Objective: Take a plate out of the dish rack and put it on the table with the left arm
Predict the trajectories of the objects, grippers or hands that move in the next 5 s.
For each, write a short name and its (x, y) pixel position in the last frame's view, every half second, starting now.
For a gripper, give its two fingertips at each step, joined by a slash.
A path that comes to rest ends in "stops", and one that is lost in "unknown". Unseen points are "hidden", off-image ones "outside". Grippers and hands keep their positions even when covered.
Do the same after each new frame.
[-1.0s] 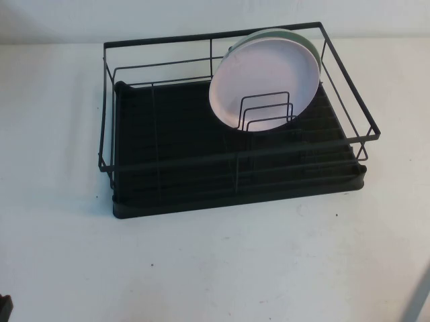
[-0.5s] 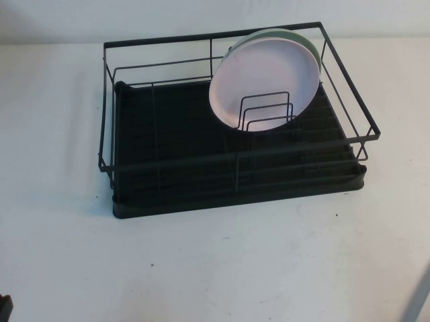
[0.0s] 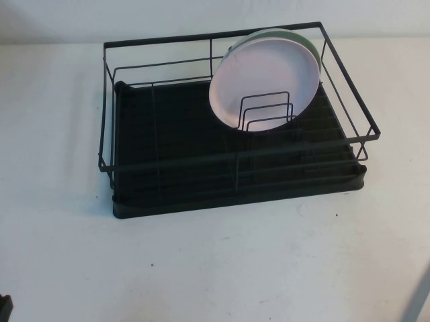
pink plate: (264, 85) (264, 85) (264, 85) (264, 85) (264, 85) (264, 85) (264, 85) (264, 85) (260, 83) (251, 80) (243, 77)
robot's left gripper: outside outside outside (34, 167)/(34, 167) (148, 77)/(154, 86) (239, 43)/(251, 68) (242, 43)/(256, 64) (243, 43)/(254, 56) (247, 54)/(249, 58) (247, 23)/(249, 27) (237, 8)/(241, 11)

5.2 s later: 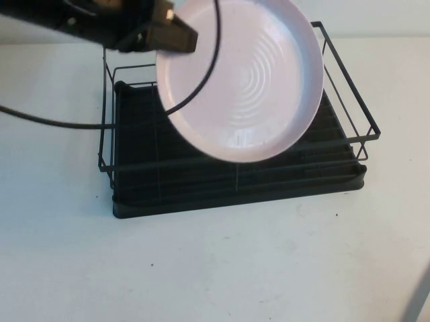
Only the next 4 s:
pink plate: (240, 76) (222, 256) (197, 260) (200, 268) stops
robot's left gripper: (189, 49)/(192, 49) (177, 231)/(179, 231) (154, 236)/(160, 238) (132, 228)/(151, 232) (91, 203)/(91, 203) (50, 291)/(50, 291) (4, 302)/(5, 302) (0, 314)/(0, 314) (0, 314)/(0, 314)

